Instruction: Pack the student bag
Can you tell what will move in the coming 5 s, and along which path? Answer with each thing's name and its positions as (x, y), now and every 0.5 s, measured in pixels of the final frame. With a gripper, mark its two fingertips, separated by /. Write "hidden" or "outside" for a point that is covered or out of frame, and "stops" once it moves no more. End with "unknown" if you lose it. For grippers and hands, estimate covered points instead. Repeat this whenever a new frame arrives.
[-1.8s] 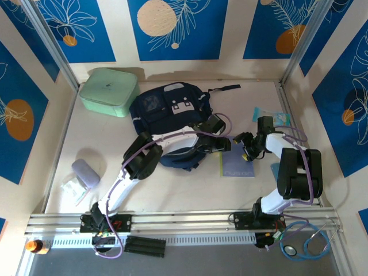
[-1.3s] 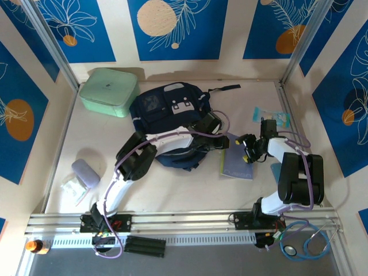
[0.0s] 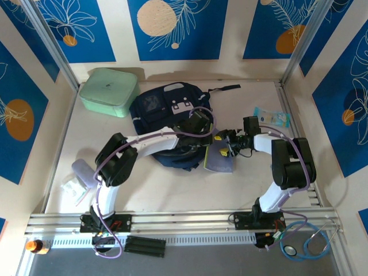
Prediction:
purple notebook with yellow spine: (220, 151) (218, 150) (213, 141) (200, 120) (190, 99) (191, 95) (194, 100) (213, 109) (229, 115) (232, 118) (234, 119)
robot's left gripper: (207, 141)/(210, 141) (206, 144)/(208, 144) (208, 141)/(208, 141) (183, 106)/(183, 106) (178, 98)/(178, 98) (179, 95)/(179, 95) (177, 104)/(180, 98) (168, 121)/(187, 121) (175, 134)/(188, 146) (180, 134)/(187, 143) (181, 136)/(187, 143)
robot's right gripper: (215, 139)/(220, 150) (214, 139)/(219, 150) (217, 137)/(222, 149) (218, 121)/(223, 135) (200, 113)/(202, 127) (200, 102)/(200, 112) (205, 107)/(205, 107) (226, 113)/(227, 113) (238, 123)/(238, 123) (239, 125)/(240, 125) (242, 126)/(242, 126)

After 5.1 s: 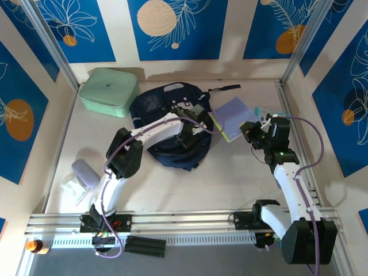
purple notebook with yellow spine: (234, 119) (244, 126) (225, 129) (204, 126) (194, 124) (186, 123) (190, 124) hidden hidden hidden hidden
navy blue backpack: (173, 124) (173, 124) (174, 123) (178, 125) (179, 126) stops
robot's left gripper: (182, 137)/(186, 142) (185, 137)/(185, 137) (184, 111)/(184, 111) (190, 109)/(190, 109) (190, 109)/(190, 109) (189, 110)/(189, 110) (190, 113)/(190, 113) (179, 123)/(196, 129) (137, 147)/(150, 140) (142, 138)/(149, 131) (146, 135)/(150, 131)
robot's right gripper: (242, 126)/(242, 126) (249, 131)/(249, 131) (236, 137)/(236, 138) (214, 134)/(214, 135) (199, 127)/(200, 128) (196, 126)/(201, 135) (216, 129)/(222, 142) (233, 133)/(242, 147) (221, 136)/(231, 148) (218, 139)/(229, 151) (213, 146)/(221, 155)

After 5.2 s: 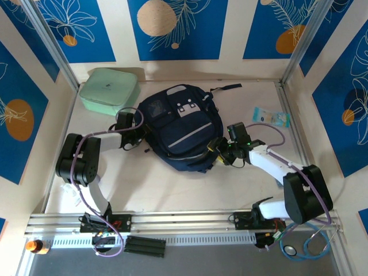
navy blue backpack: (181, 127) (181, 126) (183, 119) (185, 120) (186, 120) (188, 119) stops
robot's left gripper: (145, 136)/(149, 132) (148, 132)/(148, 132) (158, 133)/(158, 133) (166, 137)/(166, 137) (167, 137)/(167, 137) (170, 135)/(170, 135) (173, 131)/(173, 131) (174, 131)/(174, 131) (173, 131)/(173, 131) (170, 133)/(171, 133) (156, 132)/(161, 129)
robot's right gripper: (210, 148)/(219, 157) (207, 148)/(214, 155) (218, 126)/(224, 132) (226, 120)/(237, 127) (209, 138)/(222, 142) (186, 152)/(198, 152) (182, 146)/(189, 146) (187, 141)/(192, 141) (197, 146)/(198, 146) (218, 153)/(218, 153) (198, 157)/(198, 157)

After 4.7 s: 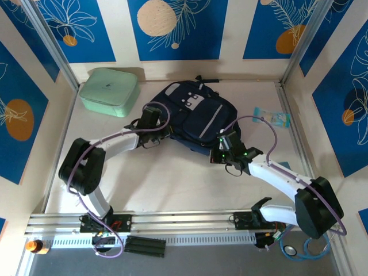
navy blue backpack: (193, 117) (189, 120) (185, 121) (182, 122) (182, 122) (182, 122) (183, 121) (183, 121) (184, 120) (182, 119) (179, 119)
robot's left gripper: (169, 131)/(169, 131) (147, 137)/(155, 132) (152, 150)/(159, 141) (156, 146)/(161, 140) (160, 144)/(160, 144) (159, 144)/(159, 144) (159, 144)/(160, 143) (159, 141)/(160, 141) (159, 138)/(160, 137) (144, 136)/(153, 129) (146, 146)/(153, 139)
robot's right gripper: (214, 154)/(214, 154) (185, 155)/(185, 155) (167, 156)/(167, 155) (166, 156)/(166, 156) (172, 156)/(172, 156) (183, 156)/(183, 156) (181, 156)/(183, 156) (191, 154)/(191, 154) (209, 150)/(210, 150) (185, 148)/(185, 148) (168, 151)/(168, 150)

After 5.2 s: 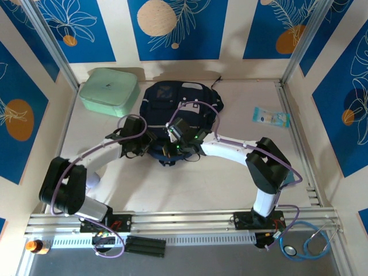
robot's left gripper: (147, 148)/(154, 140) (148, 146)/(151, 142) (149, 142)/(149, 142) (148, 141)/(148, 141) (145, 139)/(148, 136) (160, 128)/(170, 131) (171, 142)/(178, 148) (176, 145)/(176, 146) (178, 143)/(178, 144) (178, 141)/(178, 141) (177, 140)/(178, 140)
robot's right gripper: (167, 151)/(167, 151) (168, 153)/(169, 153) (183, 154)/(183, 154) (197, 147)/(198, 147) (196, 146)/(196, 146) (192, 147)/(192, 147) (188, 147)/(189, 147) (188, 147)/(188, 147) (188, 145)/(188, 145) (197, 142)/(197, 142) (189, 143)/(194, 145)

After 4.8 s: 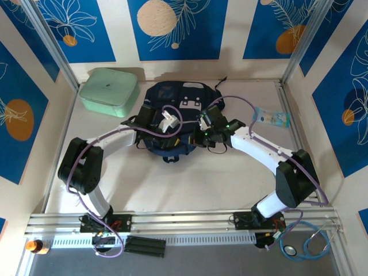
navy blue backpack: (181, 118) (180, 118) (180, 118) (173, 117) (171, 117) (171, 117) (170, 117) (168, 116) (166, 115) stops
robot's left gripper: (178, 140)/(178, 141) (177, 141)/(177, 141) (176, 141)/(177, 142) (175, 141)/(175, 142) (175, 141)/(175, 141) (176, 142)/(176, 142) (175, 143)/(176, 144) (170, 142)/(173, 145) (167, 144)/(168, 145) (164, 139)/(167, 144) (164, 137)/(164, 138)
robot's right gripper: (191, 142)/(192, 142) (206, 138)/(213, 142) (200, 134)/(207, 140) (194, 133)/(200, 139) (195, 134)/(199, 140) (194, 127)/(197, 133) (192, 128)/(192, 128) (186, 131)/(186, 131) (182, 131)/(182, 132) (182, 126)/(182, 126) (183, 126)/(183, 126)

